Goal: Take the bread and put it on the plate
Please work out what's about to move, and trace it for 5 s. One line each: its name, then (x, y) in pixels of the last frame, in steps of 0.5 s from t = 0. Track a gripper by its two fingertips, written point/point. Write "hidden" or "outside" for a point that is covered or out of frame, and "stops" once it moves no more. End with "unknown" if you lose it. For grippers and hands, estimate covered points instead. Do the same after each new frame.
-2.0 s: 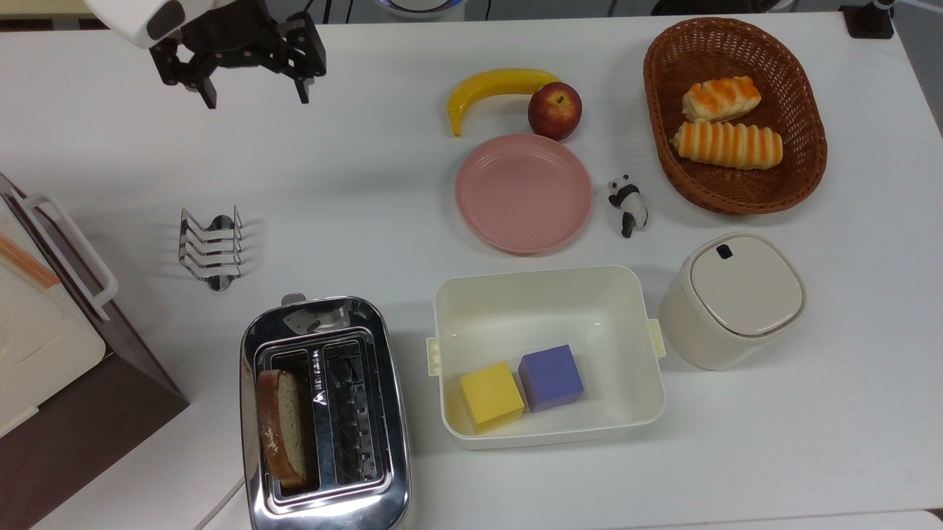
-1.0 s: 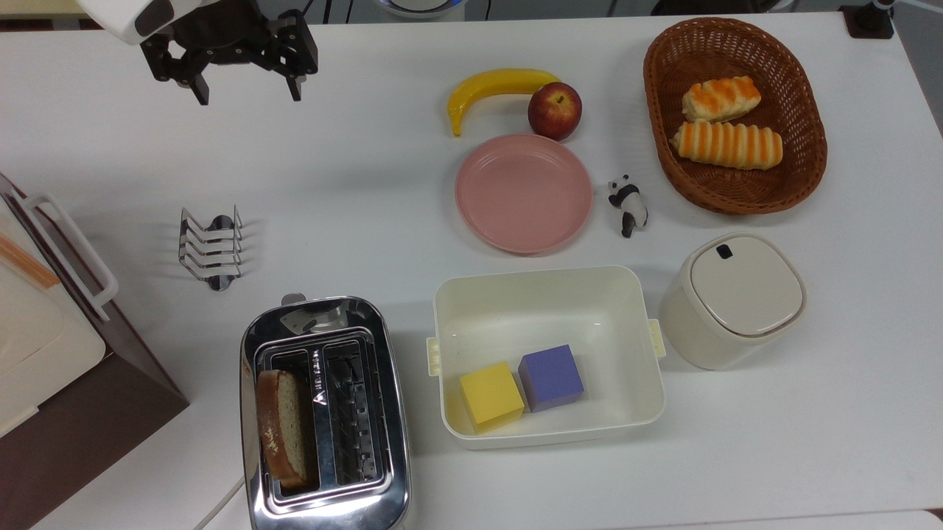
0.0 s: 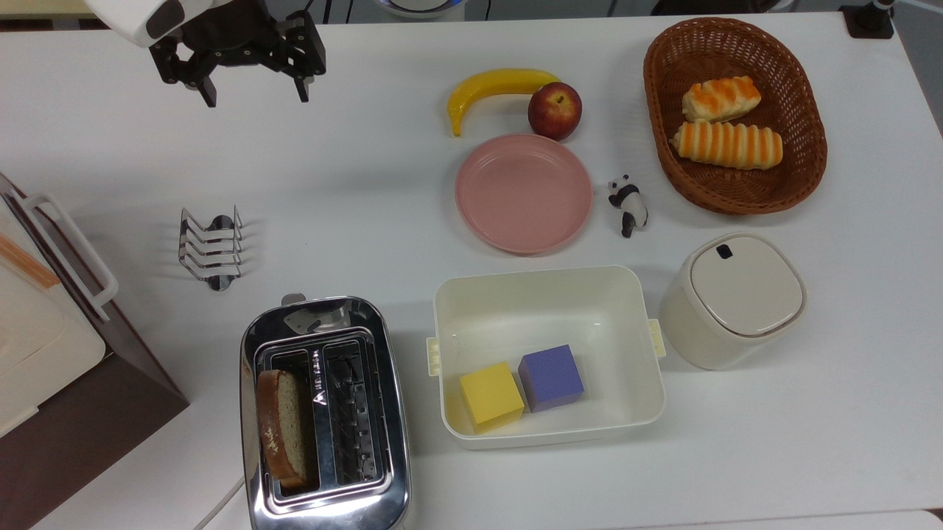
slice of brown bread: (289, 425) (289, 425) (289, 425) (289, 425) (289, 425) (290, 425) (297, 423) (290, 426) (263, 422) (267, 372) (347, 263)
gripper: (217, 101)/(301, 97) (219, 116)/(305, 111) (227, 171)/(315, 162) (203, 226)/(294, 228) (187, 293)/(279, 298) (232, 360)/(321, 364) (261, 384)/(318, 388) (280, 390)/(290, 391) (255, 381)/(266, 382) (220, 317)/(231, 318) (326, 219)/(336, 218)

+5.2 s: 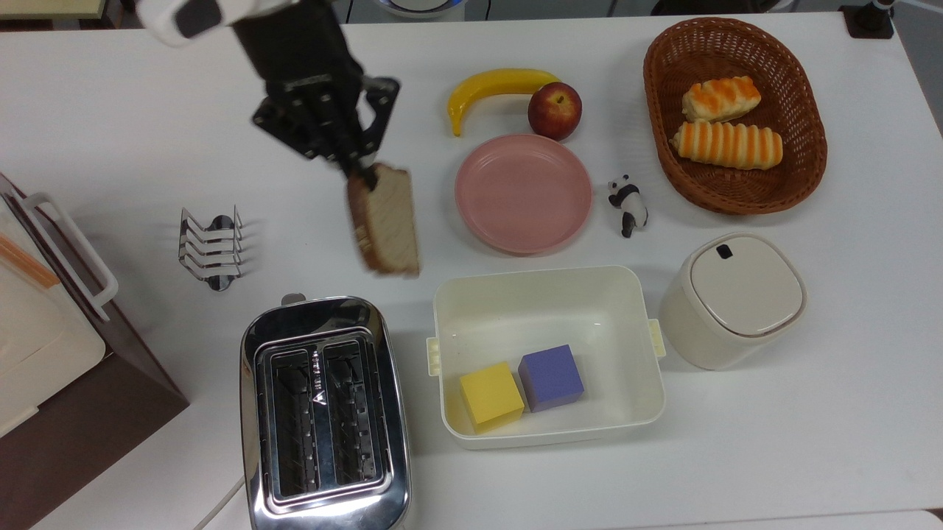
slice of brown bread: (383, 219) (465, 164) (520, 162) (547, 164) (550, 174) (531, 184) (518, 185) (508, 187) stops
gripper: (361, 186)/(370, 185) (449, 142)/(457, 140) (509, 144)/(516, 141) (540, 145)/(546, 142) (540, 150)/(555, 143) (503, 160)/(551, 138) (435, 161)/(492, 141) (347, 148)/(422, 133) (260, 147)/(343, 143) (231, 123)/(318, 122) (203, 109)/(290, 111)

